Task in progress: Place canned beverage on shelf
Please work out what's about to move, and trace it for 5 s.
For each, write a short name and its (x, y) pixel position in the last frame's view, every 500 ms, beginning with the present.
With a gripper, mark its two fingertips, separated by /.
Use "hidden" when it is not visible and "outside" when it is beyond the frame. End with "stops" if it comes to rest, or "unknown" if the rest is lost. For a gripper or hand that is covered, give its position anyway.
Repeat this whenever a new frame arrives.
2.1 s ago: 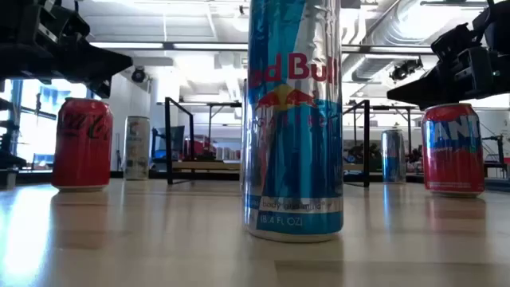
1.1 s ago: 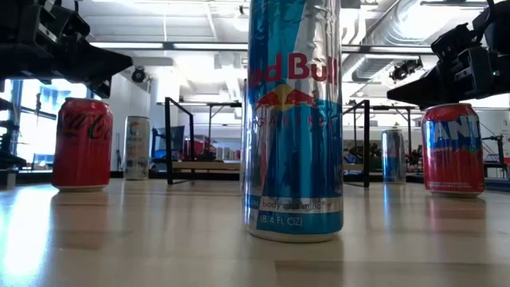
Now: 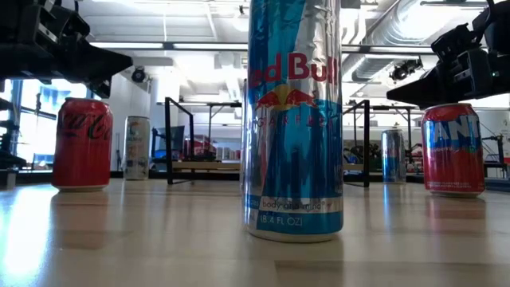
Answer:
robot's right gripper: (387, 97)/(387, 97) (386, 49)/(386, 49) (361, 33)/(361, 33) (313, 33)/(313, 34) (264, 48)/(271, 66) (246, 65)/(258, 77) (254, 63)/(269, 79) (258, 69)/(271, 84) (253, 97)/(268, 107) (246, 95)/(257, 107) (280, 79)/(262, 87)

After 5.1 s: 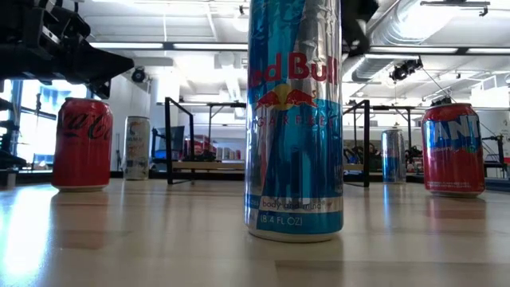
robot's left gripper: (134, 65)/(134, 65) (134, 65)/(134, 65) (134, 65)/(134, 65) (134, 65)/(134, 65) (134, 65)/(134, 65) (134, 65)/(134, 65) (134, 65)/(134, 65) (134, 65)/(134, 65) (135, 74)/(135, 74) stops
robot's right gripper: (282, 93)/(263, 97) (281, 102)/(262, 107) (259, 67)/(256, 79) (266, 49)/(275, 61) (266, 110)/(267, 110) (333, 82)/(333, 82) (304, 74)/(304, 74) (279, 107)/(279, 107) (348, 92)/(348, 92) (329, 76)/(329, 76) (296, 70)/(310, 77)

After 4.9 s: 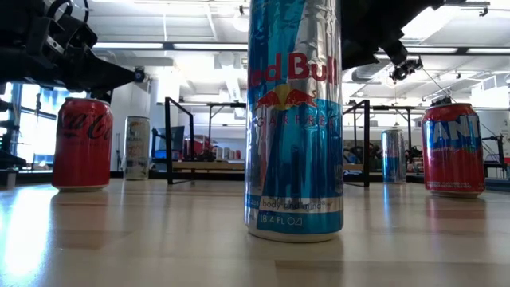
robot's right gripper: (306, 71)/(313, 75) (283, 74)/(310, 83) (288, 75)/(315, 81) (283, 90)/(310, 93) (279, 99)/(305, 104) (268, 92)/(282, 94) (263, 76)/(250, 82) (267, 86)/(251, 93) (254, 67)/(246, 79) (274, 70)/(277, 68) (313, 50)/(313, 50)

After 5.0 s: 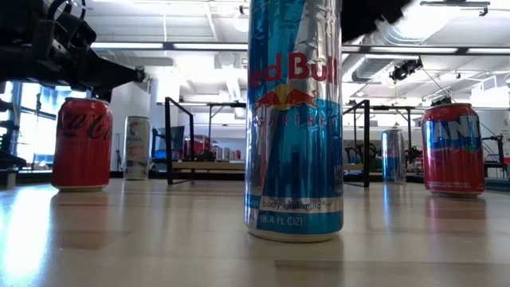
robot's right gripper: (313, 50)/(313, 50) (323, 76)/(323, 76) (292, 63)/(301, 68) (271, 70)/(291, 81) (265, 77)/(285, 87) (260, 47)/(275, 58) (309, 51)/(310, 52) (291, 66)/(312, 83) (268, 74)/(294, 87) (260, 79)/(287, 92) (251, 87)/(273, 99)

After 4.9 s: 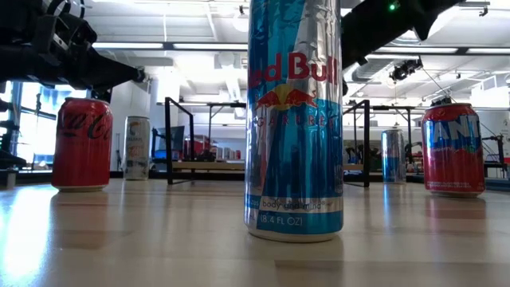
robot's right gripper: (252, 89)/(277, 100) (246, 74)/(260, 85) (291, 37)/(291, 43) (309, 70)/(307, 74) (293, 97)/(291, 101) (294, 105)/(291, 110) (294, 106)/(292, 113) (292, 92)/(291, 100) (298, 43)/(297, 46) (268, 31)/(268, 32) (206, 45)/(206, 45)

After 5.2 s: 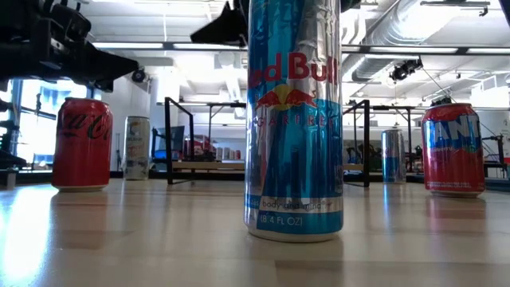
slim blue and silver can: (394, 156) (394, 156) (394, 156) (394, 156) (394, 156) (394, 156) (394, 156) (394, 156) (394, 155) (391, 139) (378, 99)
robot's right gripper: (194, 39)/(194, 39) (253, 60)/(253, 60) (353, 50)/(355, 50) (374, 83)/(387, 85) (375, 110)/(396, 109) (377, 130)/(401, 129) (380, 133)/(403, 130) (381, 135)/(405, 132) (382, 143)/(404, 140) (386, 127)/(403, 124) (350, 55)/(362, 55)

